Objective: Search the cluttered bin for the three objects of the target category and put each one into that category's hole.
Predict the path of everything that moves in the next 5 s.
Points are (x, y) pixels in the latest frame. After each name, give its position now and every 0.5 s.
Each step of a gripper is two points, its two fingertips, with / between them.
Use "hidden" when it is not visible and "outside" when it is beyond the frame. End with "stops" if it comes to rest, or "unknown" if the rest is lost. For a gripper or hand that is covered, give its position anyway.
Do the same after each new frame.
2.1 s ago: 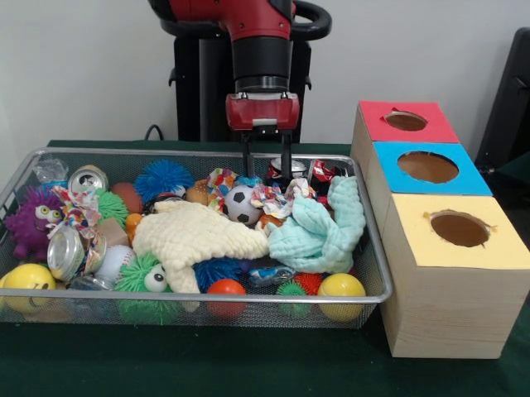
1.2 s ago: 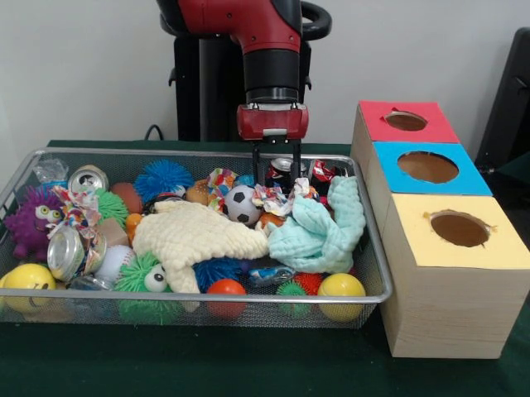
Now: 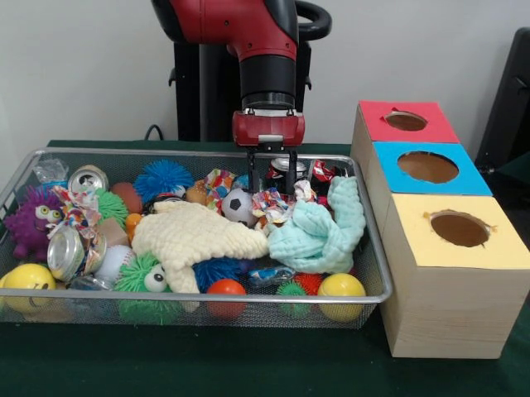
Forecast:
gripper: (284, 191)/(257, 191) (286, 189)/(258, 188) (286, 188)/(258, 187) (272, 188)/(272, 188) (271, 187)/(271, 187) (241, 168)/(241, 168) (203, 151)/(203, 151) (221, 150)/(190, 147) (239, 153)/(208, 151) (273, 168)/(244, 168) (284, 179)/(255, 179)

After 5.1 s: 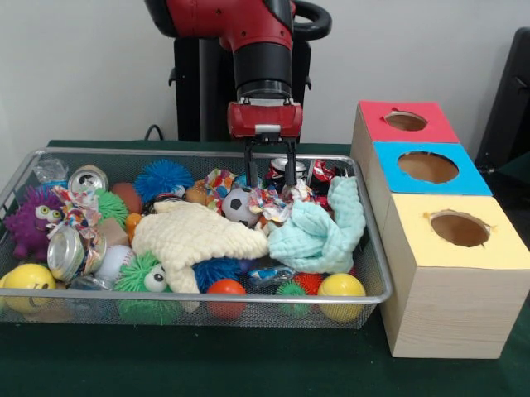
crumpled colorful paper: (281, 200) (285, 201) (290, 202) (292, 203) (286, 200) (253, 182) (190, 169) (181, 154) (184, 149) (189, 130) (191, 107)
gripper: (284, 184)/(256, 184) (285, 195)/(258, 195) (286, 206)/(263, 206) (275, 206)/(275, 206) (272, 200)/(272, 200) (223, 175)/(223, 175) (169, 157)/(169, 157) (160, 145)/(160, 145) (162, 140)/(162, 140) (169, 120)/(169, 120) (171, 98)/(171, 98)

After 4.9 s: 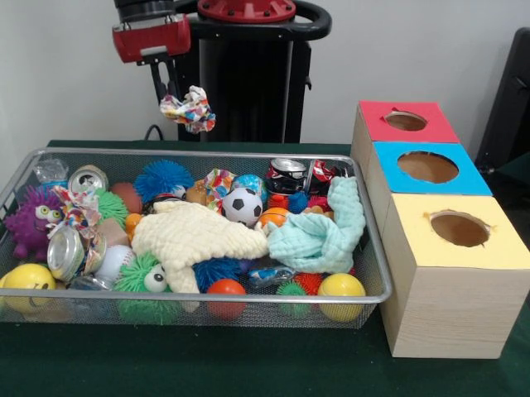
crumpled colorful paper: (189, 109) (200, 96) (212, 94) (222, 94) (231, 92) (229, 94) (221, 101) (218, 105) (222, 107) (214, 189) (214, 189)
gripper: (170, 104)/(170, 104) (182, 92)/(182, 92) (195, 90)/(195, 90) (205, 90)/(205, 90) (214, 88)/(214, 88) (210, 90)/(210, 90) (202, 96)/(202, 96) (198, 100)/(198, 100) (202, 99)/(201, 99) (216, 96)/(187, 103) (222, 95)/(193, 102)

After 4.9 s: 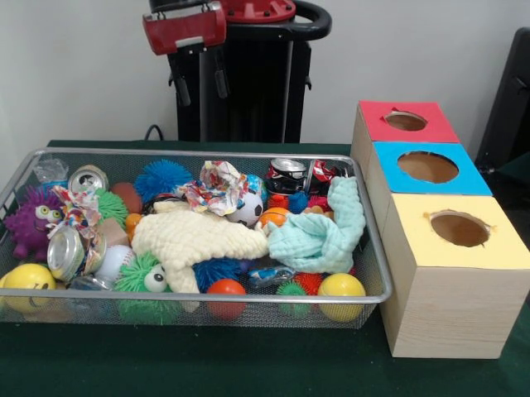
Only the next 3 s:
gripper: (217, 95)/(188, 102) (253, 98)/(225, 104) (300, 101)/(273, 105) (306, 107)/(277, 109) (288, 120)/(260, 122) (300, 136)/(273, 138) (301, 148)/(275, 149)

